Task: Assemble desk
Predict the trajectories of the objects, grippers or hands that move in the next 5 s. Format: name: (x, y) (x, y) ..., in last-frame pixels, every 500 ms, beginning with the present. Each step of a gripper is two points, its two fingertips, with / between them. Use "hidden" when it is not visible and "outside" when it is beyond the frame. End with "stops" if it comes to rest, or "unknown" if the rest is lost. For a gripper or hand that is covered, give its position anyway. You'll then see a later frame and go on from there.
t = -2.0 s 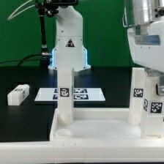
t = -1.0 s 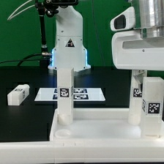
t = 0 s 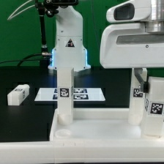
white desk leg: (156, 107) (154, 108) (153, 108) (153, 108) stops
gripper: (148, 91)/outside (148, 91)/outside (151, 91)/(156, 95) (148, 90)/outside (135, 93)/outside (136, 94)/outside (144, 93)/(161, 93) (146, 90)/(157, 93) (147, 90)/(152, 96) (143, 90)/outside (135, 94)/outside

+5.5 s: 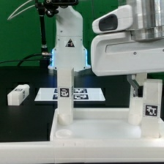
white desk leg: (152, 109) (150, 109) (152, 109) (149, 109) (147, 109) stops
white desk top: (108, 126) (108, 126) (107, 123) (104, 124) (102, 125) stops
gripper: (144, 96)/outside (145, 95)/(160, 97) (153, 91)/(157, 96) (154, 94)/(154, 99) (144, 80)/(147, 89) (133, 72)/(135, 79) (122, 67)/(127, 72) (96, 59)/(108, 59) (74, 61)/(96, 59) (29, 58)/(55, 54) (27, 65)/(52, 60)

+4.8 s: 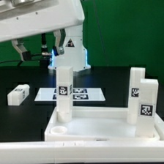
white desk leg: (18, 94) (18, 94) (18, 94) (18, 94) (19, 94) (21, 94) (23, 95) (23, 83) (22, 72) (18, 68) (13, 63)
gripper: (29, 60)/(56, 55) (9, 75)/(32, 72) (12, 77)/(33, 74) (4, 88)/(23, 86) (4, 91)/(23, 91) (7, 94)/(23, 94) (11, 94)/(19, 94) (10, 85)/(18, 85) (9, 69)/(18, 68) (9, 52)/(21, 50) (1, 48)/(14, 46)

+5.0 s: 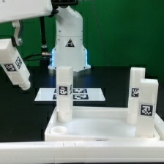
white desk leg: (13, 63) (19, 67) (35, 70) (53, 76) (62, 86) (57, 95) (58, 98) (60, 101) (63, 104) stops
gripper: (1, 48)/(14, 46) (20, 42)/(36, 42) (19, 47)/(34, 49) (53, 52)/(69, 52) (56, 60)/(73, 60) (50, 71)/(65, 71) (53, 76)/(69, 77) (54, 79)/(69, 81) (49, 79)/(77, 81) (45, 79)/(81, 82) (48, 72)/(85, 73)

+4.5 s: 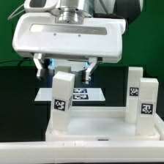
white desk leg: (147, 107) (147, 107) (148, 107) (150, 107) (151, 107) (153, 108) stops
white desk top: (102, 124) (102, 124) (104, 124) (105, 124) (106, 125) stops
gripper: (45, 79)/(81, 82) (48, 72)/(85, 73) (51, 74)/(87, 72) (43, 85)/(78, 84) (53, 85)/(67, 86) (58, 85)/(66, 88) (73, 86)/(72, 90) (69, 83)/(78, 92) (62, 83)/(87, 90) (49, 87)/(82, 89) (58, 87)/(72, 89)

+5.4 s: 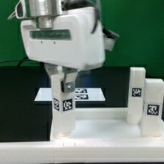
white desk leg: (152, 108) (152, 108) (152, 108) (152, 108) (152, 108) (152, 108) (152, 108) (152, 108) (152, 108) (152, 108) (149, 109)
white desk leg: (64, 105) (63, 106) (63, 106) (63, 106) (63, 106) (63, 106) (63, 106) (63, 106) (63, 106) (63, 106) (58, 106)
white desk top: (107, 125) (107, 125) (107, 125) (107, 125) (107, 125) (107, 125) (107, 125) (107, 125) (107, 125) (107, 125) (104, 126)
gripper: (58, 88)/(65, 91) (61, 87)/(61, 91) (56, 89)/(78, 95) (49, 91)/(81, 93) (51, 90)/(73, 91) (56, 89)/(68, 92) (59, 89)/(60, 93) (57, 89)/(72, 97) (55, 90)/(84, 96) (38, 91)/(75, 90) (49, 90)/(65, 91)

